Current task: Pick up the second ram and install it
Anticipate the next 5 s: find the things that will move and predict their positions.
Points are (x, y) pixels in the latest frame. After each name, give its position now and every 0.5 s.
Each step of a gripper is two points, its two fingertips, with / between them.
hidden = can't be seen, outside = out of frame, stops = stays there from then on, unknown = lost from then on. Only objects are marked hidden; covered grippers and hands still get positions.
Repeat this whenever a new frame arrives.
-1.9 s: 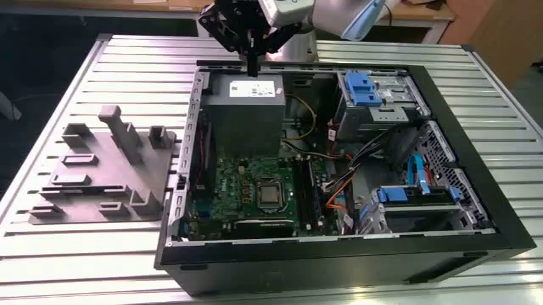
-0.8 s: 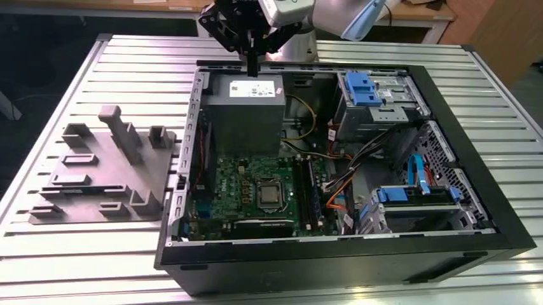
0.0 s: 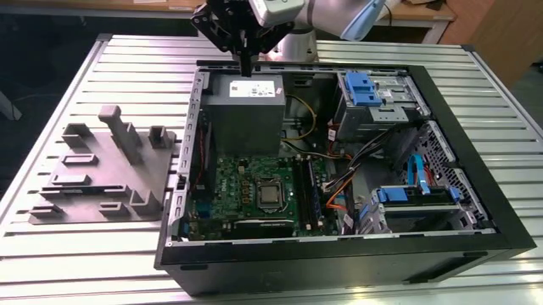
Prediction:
gripper: (249, 78)/(248, 78) (241, 78)/(241, 78) (232, 78)/(231, 78) (224, 78)/(224, 78) (214, 78)/(214, 78) (204, 79)/(204, 79) (191, 80)/(191, 80) (178, 80)/(178, 80) (166, 81)/(166, 81) (157, 81)/(157, 81) (148, 83)/(148, 83)

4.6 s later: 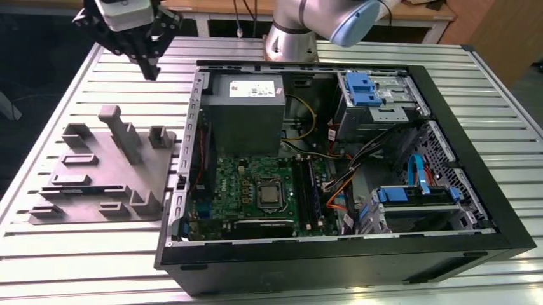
gripper: (156, 81)/(156, 81) (148, 83)/(148, 83) (142, 85)/(142, 85) (138, 89)/(138, 89) (132, 93)/(132, 93) (127, 96)/(127, 96) (122, 99)/(121, 99) (116, 102)/(116, 102) (111, 106)/(110, 106) (105, 109)/(105, 109) (101, 113)/(101, 113)

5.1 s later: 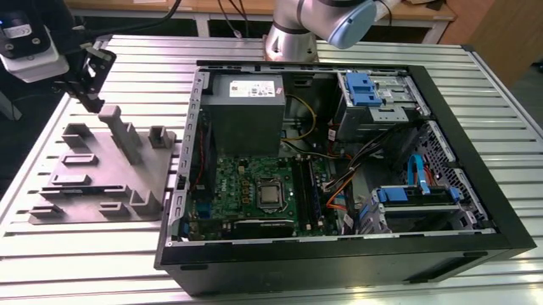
gripper: (100, 113)/(100, 113) (96, 117)/(96, 117) (92, 121)/(92, 121) (87, 125)/(87, 125) (82, 129)/(82, 129) (78, 134)/(78, 134) (76, 139)/(76, 139) (73, 144)/(72, 144) (70, 149)/(70, 149) (69, 154)/(69, 154) (69, 158)/(68, 158)

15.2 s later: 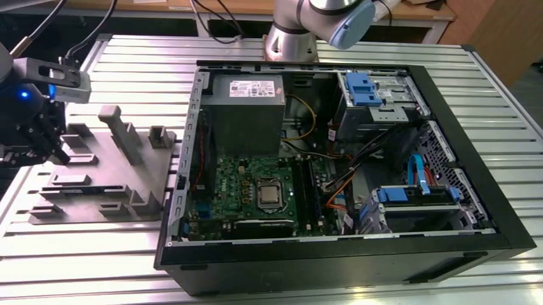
gripper: (66, 166)/(66, 166) (66, 166)/(66, 166) (66, 168)/(66, 168) (68, 170)/(67, 170) (69, 172)/(69, 172) (71, 175)/(71, 175) (72, 177)/(71, 178) (73, 181)/(73, 181) (74, 182)/(73, 183) (75, 186)/(75, 186) (76, 187)/(76, 187)

